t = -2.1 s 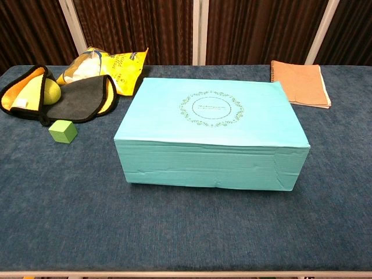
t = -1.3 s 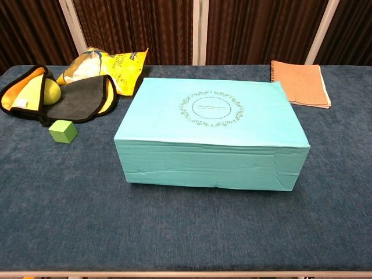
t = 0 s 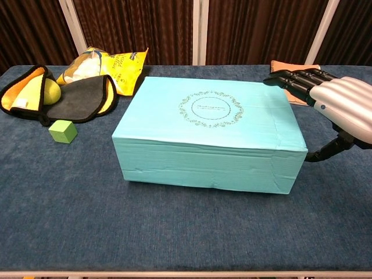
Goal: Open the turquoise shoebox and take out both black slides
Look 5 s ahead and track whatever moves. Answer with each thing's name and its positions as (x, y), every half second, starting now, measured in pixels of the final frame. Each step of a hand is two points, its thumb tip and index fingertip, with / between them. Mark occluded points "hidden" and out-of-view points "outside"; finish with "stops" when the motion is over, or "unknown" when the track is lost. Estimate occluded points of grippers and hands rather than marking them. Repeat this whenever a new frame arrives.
turquoise shoebox: (210, 134) (199, 133) (199, 134) (199, 134) (195, 132) (187, 129) (198, 115) (214, 99) (218, 103) (214, 115) (214, 115)
black slide sandal: hidden hidden hidden hidden hidden hidden hidden (202, 129) (208, 122) stops
right robot hand: (301, 156)/(263, 81) (278, 166)/(242, 90) (299, 151)/(262, 75) (294, 139)/(256, 73) (277, 133)/(241, 80) (274, 121)/(248, 87) (277, 89)/(279, 74) (282, 51)/(306, 53) (284, 30)/(300, 28) (276, 28)/(276, 4) (234, 77)/(218, 27)

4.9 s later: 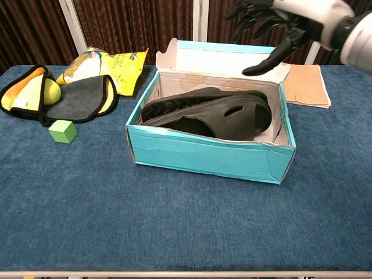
black slide sandal: (209, 120) (209, 120) (209, 120) (208, 120) (209, 120) (210, 121) (211, 121) (211, 122) (213, 123) stops
right robot hand: (243, 73)/(227, 19) (197, 94)/(183, 59) (179, 102)/(167, 75) (173, 105)/(164, 85) (174, 104)/(167, 92) (175, 107)/(168, 97) (176, 109)/(162, 95) (176, 110)/(160, 101) (177, 114)/(162, 94) (180, 117)/(170, 102) (178, 111)/(173, 96)

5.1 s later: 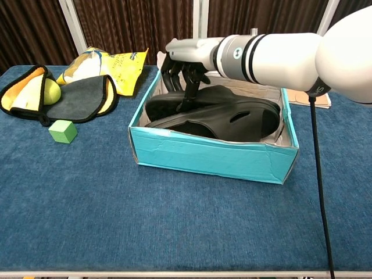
black slide sandal: (210, 105) (196, 84) (233, 14) (338, 28) (366, 71) (356, 93) (350, 110) (345, 125) (339, 137) stops
right robot hand: (177, 110)/(173, 95) (166, 79)/(161, 63) (204, 5)/(195, 4) (313, 25)/(309, 0) (362, 68)/(350, 49) (342, 91)/(333, 76) (328, 116)/(314, 95) (313, 116)/(291, 82) (293, 98)/(264, 47) (239, 113)/(205, 60) (219, 128)/(181, 84)

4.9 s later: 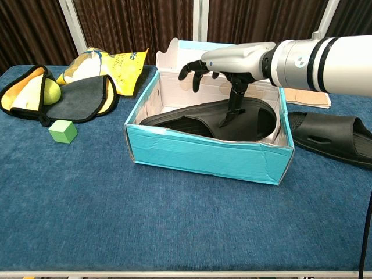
turquoise shoebox: (213, 115) (213, 116) (213, 115) (208, 114) stops
black slide sandal: (210, 121) (210, 123) (210, 117) (231, 80) (293, 47) (347, 70) (348, 85) (339, 85) (334, 87) stops
right robot hand: (220, 126)/(180, 79) (215, 137)/(185, 105) (208, 125)/(196, 103) (226, 87)/(218, 59) (290, 53)/(286, 19) (361, 75)/(359, 39) (359, 87)/(363, 51) (353, 84)/(349, 41) (361, 79)/(362, 27) outside outside

